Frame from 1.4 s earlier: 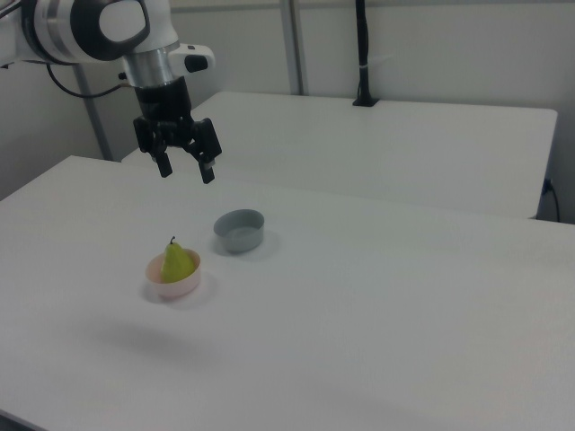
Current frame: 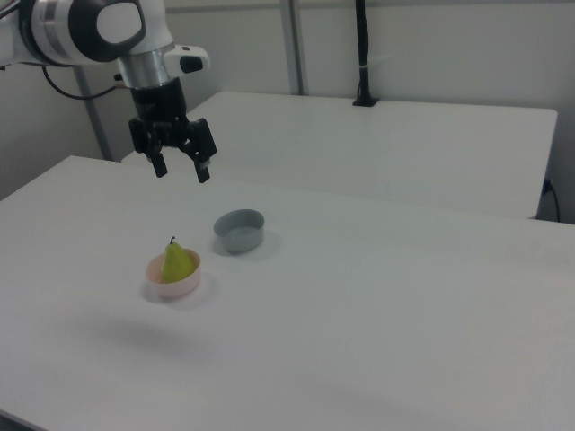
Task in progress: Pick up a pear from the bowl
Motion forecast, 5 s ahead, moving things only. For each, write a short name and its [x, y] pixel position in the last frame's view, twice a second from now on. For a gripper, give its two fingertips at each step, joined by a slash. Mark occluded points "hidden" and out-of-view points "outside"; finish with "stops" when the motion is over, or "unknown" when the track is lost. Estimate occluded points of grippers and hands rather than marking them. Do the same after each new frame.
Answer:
green pear: [177, 265] [177, 265] [177, 265] [177, 265] [177, 265] [176, 265] [176, 259] [175, 241] [174, 223] [198, 216] [259, 239]
gripper: [204, 181]/[166, 176] [174, 178]/[134, 177] [175, 198]/[136, 198] [188, 234]/[151, 234] [190, 257]/[155, 257] [187, 264]/[161, 264] [185, 262]/[163, 263] [181, 258]/[160, 258] [172, 219]/[150, 220] [204, 212]/[182, 212] [275, 232]/[251, 231]

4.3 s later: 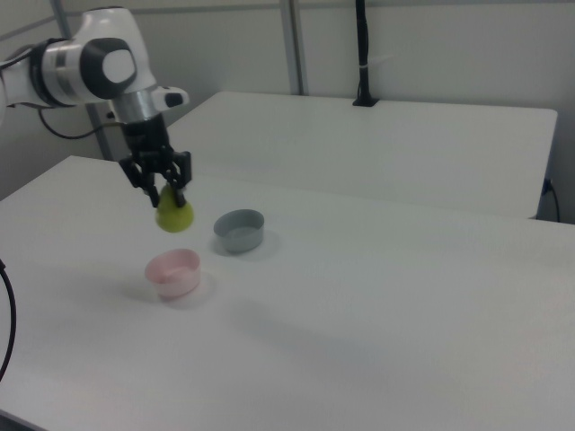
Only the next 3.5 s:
green pear: [173, 210] [252, 228] [275, 262] [285, 282] [289, 297] [290, 302] stops
gripper: [180, 205]/[159, 206] [258, 223]/[234, 222] [290, 259]/[267, 257] [296, 285]/[273, 282] [305, 291]/[274, 287] [284, 236]/[244, 234] [203, 180]/[167, 178] [186, 174]/[149, 169]

